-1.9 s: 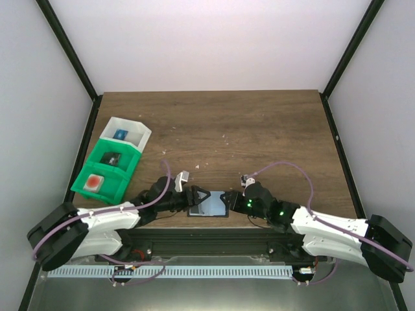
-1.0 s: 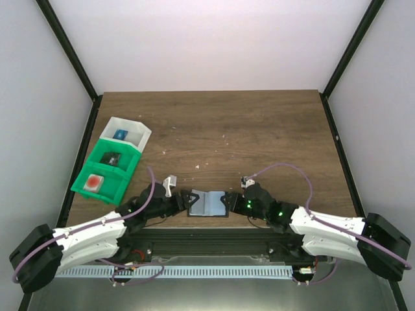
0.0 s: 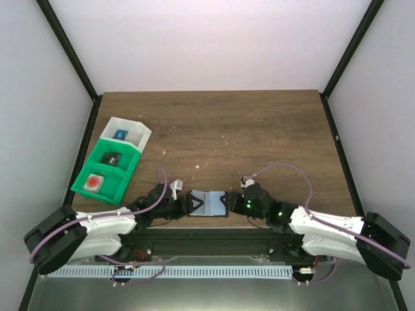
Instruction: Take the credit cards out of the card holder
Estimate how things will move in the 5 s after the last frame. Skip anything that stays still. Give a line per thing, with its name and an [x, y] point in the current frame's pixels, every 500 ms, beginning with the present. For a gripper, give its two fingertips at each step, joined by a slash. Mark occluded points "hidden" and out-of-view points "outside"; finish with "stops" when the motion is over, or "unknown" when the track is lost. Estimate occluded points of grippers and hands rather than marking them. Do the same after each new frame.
robot's left gripper: [193, 209]/[204, 204] [200, 207]/[210, 202] [214, 203]/[223, 199] [207, 198]/[213, 195] [194, 203]/[194, 203] [188, 210]/[188, 210] [193, 210]/[193, 210] stops
robot's right gripper: [221, 199]/[226, 201] [221, 198]/[226, 200] [222, 197]/[227, 199] [220, 201]/[225, 203] [206, 202]/[210, 203] [201, 205]/[205, 206] stops

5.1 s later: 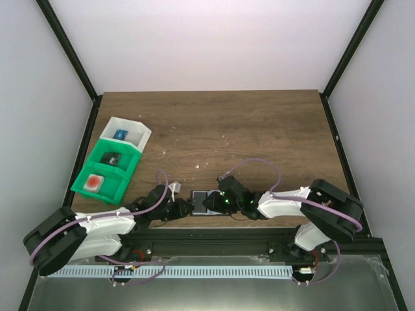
robot's left gripper: [192, 209]/[194, 209] [195, 209]/[196, 209] [196, 209]/[196, 209] [196, 209]/[196, 209] [197, 209]/[197, 209] [197, 209]/[197, 209] [197, 205]/[199, 204] stops
robot's right gripper: [204, 204]/[207, 204] [205, 204]/[208, 205] [206, 203]/[209, 204] [206, 203]/[209, 204] [211, 206]/[211, 206] [216, 208]/[216, 208] [213, 204]/[213, 205] [211, 205]/[213, 205] stops

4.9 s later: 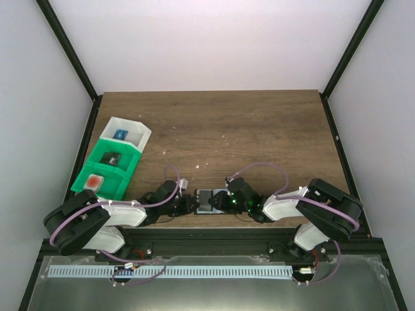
black credit card: [206, 201] [207, 201] [210, 201] [214, 200] [218, 193] [217, 188] [215, 186] [214, 186] [210, 181] [172, 147] [129, 153]
robot's left gripper: [199, 206]/[199, 206] [200, 206]/[200, 206] [200, 206]/[200, 206] [199, 207]/[199, 207] [205, 191]/[210, 193] [216, 193]/[219, 205] [211, 193]/[213, 206] [211, 189]/[212, 199] [206, 185]/[206, 185] [168, 150]/[168, 150] [114, 146]/[114, 146]
robot's right gripper: [209, 202]/[213, 203] [213, 202]/[213, 202] [216, 203]/[216, 203] [222, 202]/[222, 202] [228, 199]/[228, 199] [223, 190]/[223, 190] [222, 187]/[222, 187] [222, 188]/[222, 188] [225, 183]/[226, 191] [227, 183]/[230, 194] [226, 186]/[228, 196]

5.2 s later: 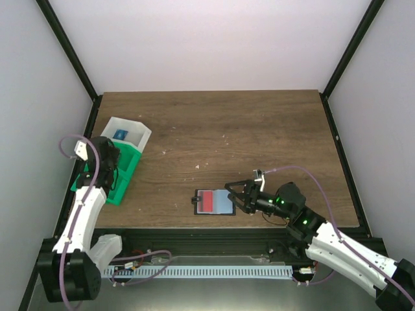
robot's left gripper: [107, 150]/[107, 150] [103, 157]/[103, 157] [102, 153]/[102, 153] [104, 154]/[104, 154] [104, 156]/[106, 153] [103, 161]/[107, 151] [101, 162]/[108, 147] [97, 154]/[111, 135] [145, 154]/[158, 148] [174, 186]/[182, 182] [186, 204]/[192, 199]
robot's right gripper: [226, 186]/[228, 196] [224, 186]/[228, 194] [222, 185]/[228, 192] [222, 185]/[228, 190] [221, 184]/[228, 190] [221, 184]/[228, 190] [219, 180]/[226, 185] [217, 184]/[228, 190] [219, 189]/[231, 193] [216, 202]/[220, 203] [209, 205]/[213, 206]

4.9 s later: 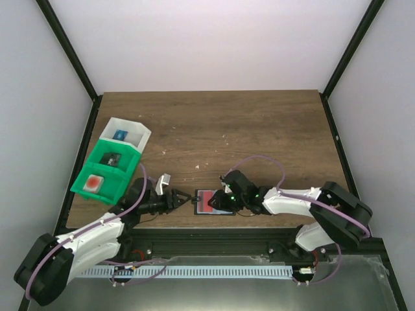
robot's left gripper: [185, 202]/[192, 198] [187, 201]/[193, 197] [191, 207]/[198, 202] [196, 212]/[206, 206] [201, 211]/[212, 205] [197, 204]/[208, 198] [197, 208]/[210, 203] [199, 207]/[211, 202] stops

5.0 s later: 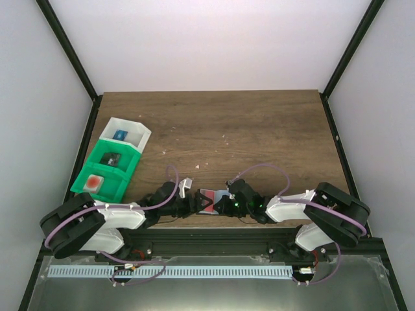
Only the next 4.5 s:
red credit card: [208, 201] [210, 199] [211, 198] [213, 198] [215, 198] [215, 198] [216, 198] [217, 198] [219, 199] [222, 200]
robot's left gripper: [201, 208]/[213, 203] [206, 206]/[214, 203] [209, 204]/[211, 203] [211, 204]/[213, 204] stops
robot's right gripper: [214, 209]/[214, 209] [214, 207]/[214, 208] [217, 203]/[221, 204] [221, 203]/[225, 204] [217, 205]/[224, 207] [217, 204]/[224, 206] [218, 209]/[226, 209] [213, 214]/[225, 211] [215, 210]/[225, 208] [218, 210]/[229, 208]

